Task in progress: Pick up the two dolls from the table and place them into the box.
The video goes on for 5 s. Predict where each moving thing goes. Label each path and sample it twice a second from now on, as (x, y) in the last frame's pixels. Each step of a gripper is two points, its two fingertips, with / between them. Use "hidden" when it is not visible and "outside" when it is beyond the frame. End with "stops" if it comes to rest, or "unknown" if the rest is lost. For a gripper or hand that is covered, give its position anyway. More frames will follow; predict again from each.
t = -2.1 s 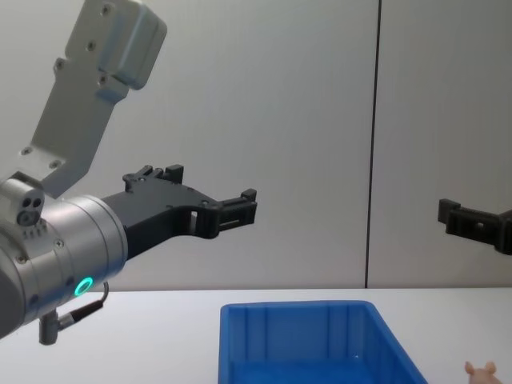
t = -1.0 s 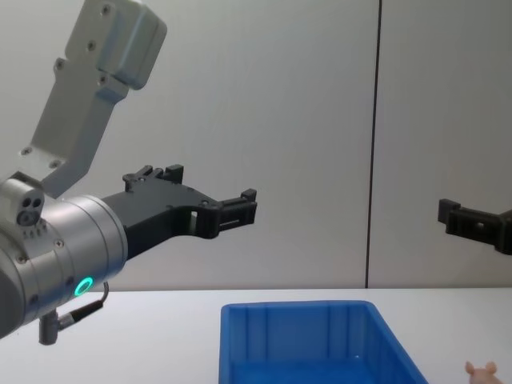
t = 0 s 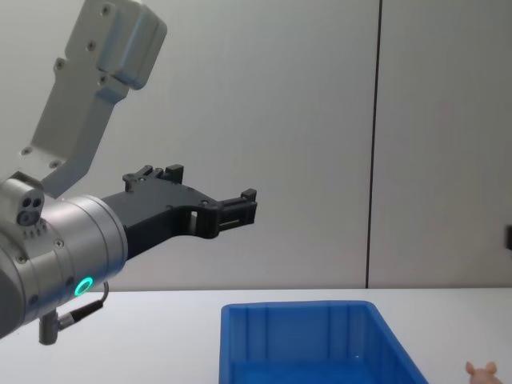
brown toy lion: hidden hidden hidden hidden hidden hidden hidden hidden hidden (502, 242) (446, 217)
right gripper: (510, 238)/(510, 213) outside outside outside outside outside outside outside outside (498, 272)/(510, 260) (430, 243)/(451, 233)

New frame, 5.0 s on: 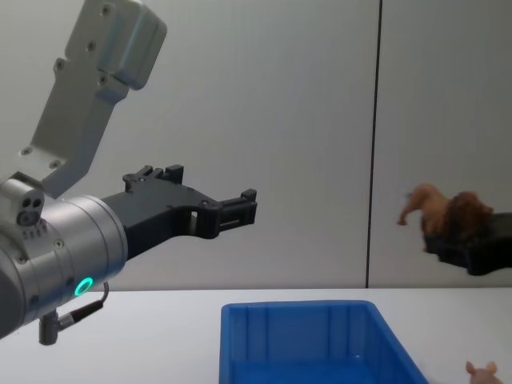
brown toy lion: (446, 217) (370, 247) hidden hidden hidden hidden hidden hidden hidden hidden hidden
right gripper: (430, 243)/(451, 233) (356, 274)/(373, 262) (308, 313)/(353, 278) (318, 297)/(368, 261) (381, 262)/(436, 231) (463, 270)/(510, 241) (508, 338)/(510, 306) outside outside outside outside

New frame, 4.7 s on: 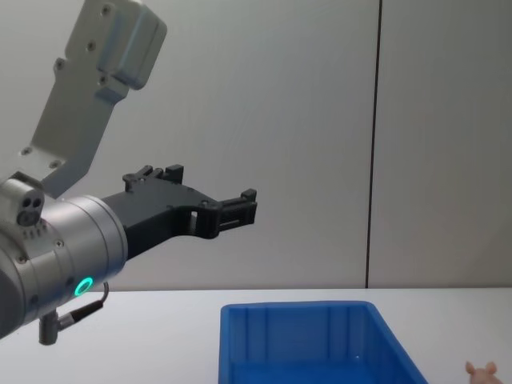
pink toy pig: (484, 378) (481, 378) (465, 331) (449, 283) (434, 235) (385, 308) (336, 380) stops
left gripper: (250, 205)/(176, 179) (250, 205)/(176, 179) (250, 205)/(176, 179) (250, 205)/(176, 179) (250, 205)/(176, 179) (250, 205)/(176, 179) (250, 205)/(176, 179) (250, 205)/(176, 179) (250, 205)/(176, 179) (227, 229)/(154, 203) (205, 254)/(133, 227)
right gripper: outside outside outside outside (419, 262)/(441, 254) (381, 299)/(416, 287) (342, 337)/(392, 320) (352, 296)/(408, 282) (417, 239)/(479, 228) (446, 227)/(496, 218) (475, 214)/(510, 207)

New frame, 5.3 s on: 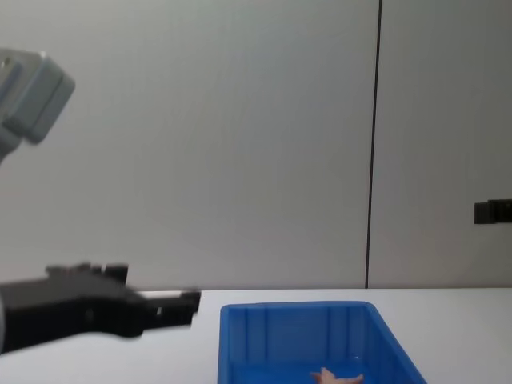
round blue toy: hidden hidden hidden hidden hidden hidden hidden hidden (169, 273) (233, 228) (295, 228)
left gripper: (192, 305)/(119, 278) (174, 371)/(97, 354) (164, 382)/(87, 382) (167, 382)/(92, 382) (167, 382)/(101, 382) (162, 377)/(117, 377) (165, 344)/(127, 340) (168, 310)/(138, 304) (182, 272)/(158, 264) (244, 224)/(223, 220) (308, 221)/(288, 217)

